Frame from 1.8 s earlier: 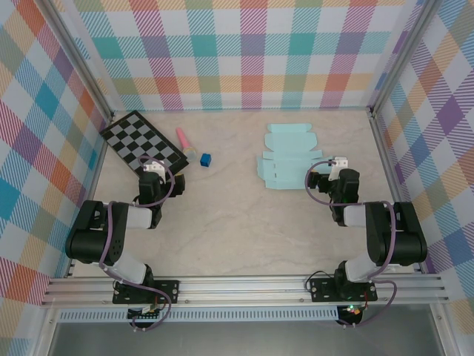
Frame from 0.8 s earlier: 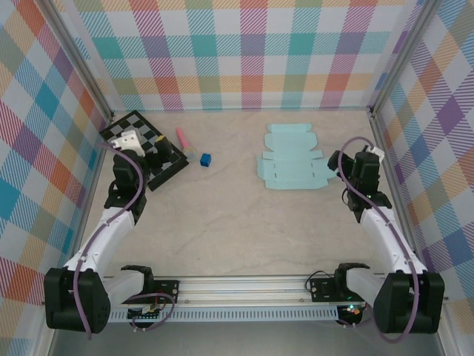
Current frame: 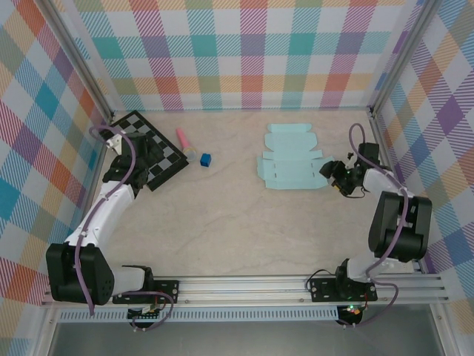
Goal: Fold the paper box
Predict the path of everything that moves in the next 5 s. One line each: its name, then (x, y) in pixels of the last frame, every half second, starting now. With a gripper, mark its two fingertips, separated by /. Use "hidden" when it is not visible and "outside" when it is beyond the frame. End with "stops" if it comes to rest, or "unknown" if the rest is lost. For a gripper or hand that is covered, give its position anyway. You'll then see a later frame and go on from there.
light blue paper box: (293, 159) (287, 160) (262, 172) (260, 194) (264, 199) (265, 208) (265, 209) (266, 209) (267, 205) (269, 196) (269, 191)
small blue cube: (205, 159) (205, 159) (200, 162) (178, 174) (178, 174) (178, 174) hidden hidden hidden hidden (178, 174)
robot's left gripper: (127, 164)/(150, 147) (128, 166)/(150, 149) (140, 152)/(161, 135) (176, 143)/(198, 143) (220, 148)/(235, 161) (251, 169)/(259, 184) (256, 175)/(258, 186) (258, 184)/(258, 184) (254, 179)/(254, 179) (253, 175)/(253, 175) (249, 169)/(252, 172)
robot's right gripper: (322, 173)/(332, 184) (318, 177)/(320, 178) (288, 180)/(288, 180) (298, 178)/(298, 178) (297, 177)/(297, 177) (298, 182)/(298, 182) (297, 180)/(297, 180) (297, 181)/(297, 180) (308, 164)/(319, 148) (294, 180)/(301, 172) (288, 170)/(288, 170)

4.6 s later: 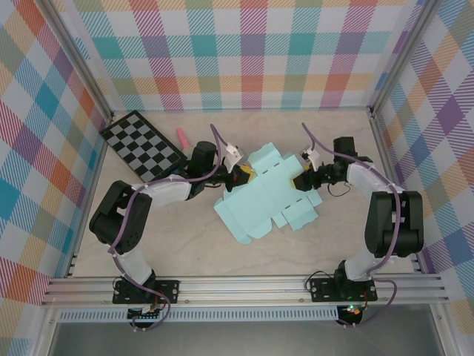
light blue paper box: (270, 194) (269, 191) (280, 207) (287, 225) (288, 217) (287, 214) (287, 213) (286, 206) (278, 179) stops
robot's left gripper: (253, 174)/(253, 174) (248, 169)/(251, 174) (220, 161)/(228, 172) (223, 185)/(228, 193) (244, 193)/(247, 207) (245, 194)/(251, 208) (249, 198)/(253, 204) (248, 194)/(248, 194) (240, 178)/(240, 178) stops
robot's right gripper: (292, 181)/(297, 175) (287, 170)/(288, 170) (288, 179)/(288, 178) (283, 193)/(283, 193) (283, 188)/(283, 187) (283, 186)/(283, 184) (282, 184)/(282, 182) (282, 185)/(284, 165) (300, 134)/(320, 148) (279, 146)/(281, 169) (269, 140)/(270, 158)

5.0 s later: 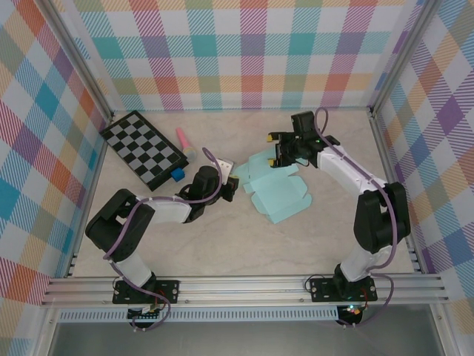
light blue paper box: (276, 179) (274, 180) (273, 180) (273, 173) (283, 167) (280, 174) (278, 177) (279, 177) (284, 180) (289, 182) (293, 188)
robot's left gripper: (237, 179)/(237, 179) (236, 178)/(237, 179) (224, 179)/(243, 190) (220, 177)/(235, 196) (233, 178)/(240, 200) (246, 180)/(252, 199) (241, 182)/(246, 202) (238, 186)/(243, 202) (251, 187)/(255, 200) (257, 184)/(264, 198) (257, 186)/(267, 198)
robot's right gripper: (268, 142)/(269, 159) (267, 155)/(267, 155) (267, 155)/(267, 155) (260, 157)/(260, 157) (273, 153)/(273, 153) (267, 161)/(267, 161) (266, 162)/(266, 162) (265, 165)/(265, 165) (265, 166)/(265, 166) (267, 170)/(267, 170) (275, 172)/(275, 172)

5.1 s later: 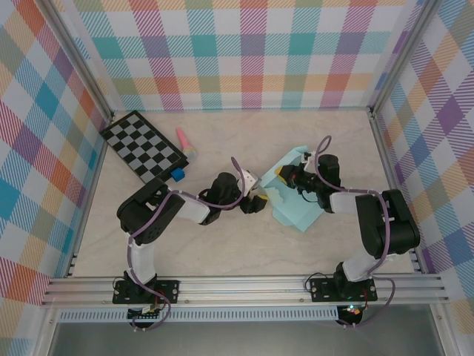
light blue paper box: (293, 189) (295, 191) (282, 186) (274, 184) (273, 189) (271, 191) (272, 188) (269, 189) (273, 202) stops
robot's left gripper: (257, 187)/(267, 198) (262, 189)/(273, 201) (254, 176)/(266, 187) (245, 177)/(254, 184) (240, 177)/(251, 181) (240, 178)/(247, 180) (239, 171)/(246, 173) (248, 165)/(254, 169) (264, 177)/(266, 183) (264, 174)/(269, 182) (257, 173)/(264, 183)
robot's right gripper: (275, 172)/(275, 172) (279, 173)/(279, 173) (266, 164)/(266, 164) (258, 166)/(258, 166) (256, 171)/(256, 171) (258, 173)/(258, 173) (269, 173)/(275, 183) (301, 143)/(319, 148) (286, 174)/(297, 169) (278, 180)/(285, 176) (276, 184)/(283, 180)

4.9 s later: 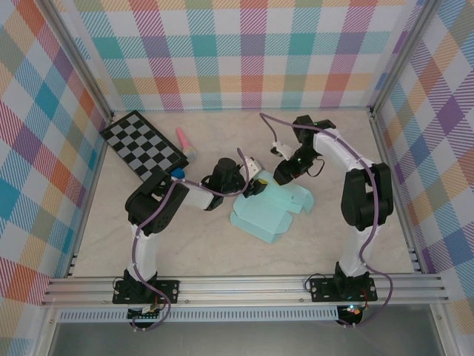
robot's left gripper: (260, 171)/(267, 181) (249, 176)/(258, 187) (252, 175)/(256, 180) (257, 172)/(262, 177) (263, 172)/(264, 174) (266, 174)/(267, 175) (258, 179)/(259, 179) (259, 177)/(261, 179) (257, 176)/(262, 180) stops
robot's right gripper: (277, 184)/(284, 179) (276, 185)/(281, 181) (275, 184)/(281, 180) (275, 184)/(281, 181) (275, 186)/(282, 182) (277, 176)/(288, 173) (284, 174)/(297, 168) (277, 186)/(286, 181) stops

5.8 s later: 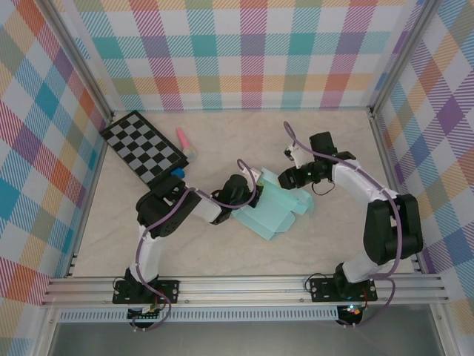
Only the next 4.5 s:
light blue paper box: (272, 202) (269, 201) (266, 199) (264, 195) (262, 185) (260, 185) (255, 184) (254, 173) (257, 162) (259, 158)
robot's left gripper: (261, 185)/(261, 185) (256, 188)/(257, 188) (248, 191)/(249, 191) (243, 195)/(243, 195) (241, 189)/(242, 189) (245, 190)/(245, 190) (243, 190)/(244, 190) (240, 183)/(241, 183) (245, 176)/(245, 175) (248, 175)/(248, 175)
robot's right gripper: (278, 182)/(284, 179) (293, 163)/(308, 160) (289, 168)/(302, 171) (291, 173)/(302, 178) (303, 173)/(311, 178) (303, 177)/(308, 180) (289, 179)/(292, 179) (294, 180)/(304, 181) (294, 178)/(306, 178) (290, 166)/(307, 164)

